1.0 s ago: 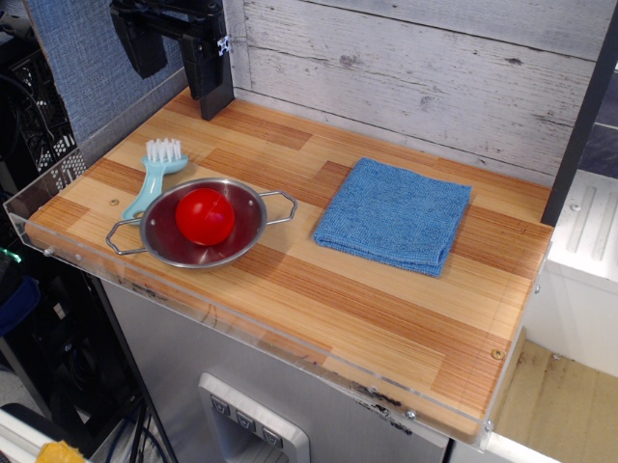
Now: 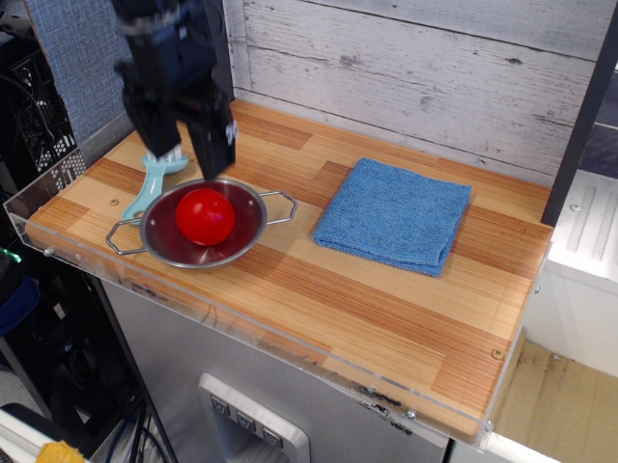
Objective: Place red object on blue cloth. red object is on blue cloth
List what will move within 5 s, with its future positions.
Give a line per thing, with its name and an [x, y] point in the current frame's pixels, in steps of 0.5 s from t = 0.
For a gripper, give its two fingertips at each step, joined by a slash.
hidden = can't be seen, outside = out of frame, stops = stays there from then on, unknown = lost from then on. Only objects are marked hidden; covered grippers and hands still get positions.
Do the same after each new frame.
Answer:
red ball: [205, 217] [206, 218] [208, 218] [209, 218] [210, 218] [254, 181] [297, 144] [374, 160] [386, 191] [387, 196] [388, 204]
black robot gripper: [163, 152]/[214, 176] [176, 177]/[223, 200] [188, 203]/[231, 224] [190, 204]/[231, 229] [191, 205]/[231, 230] [232, 165]/[277, 190] [272, 126]/[323, 150] [351, 145]/[401, 171] [363, 176]/[412, 203] [349, 158]/[402, 184] [325, 126]/[384, 150]

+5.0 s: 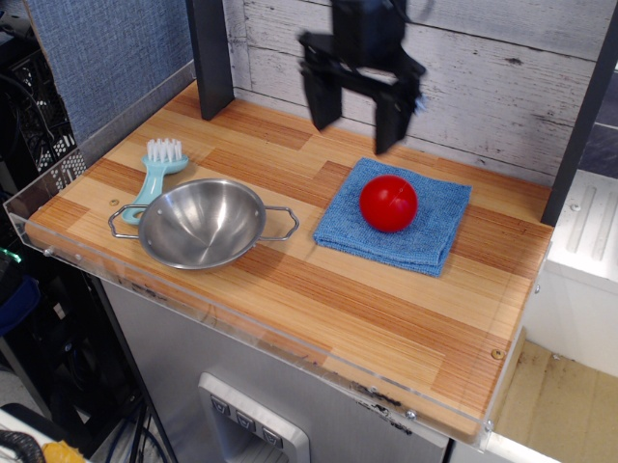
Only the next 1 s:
black robot gripper: [325, 126]/[384, 150] [274, 92]/[331, 118] [243, 100]/[298, 127]

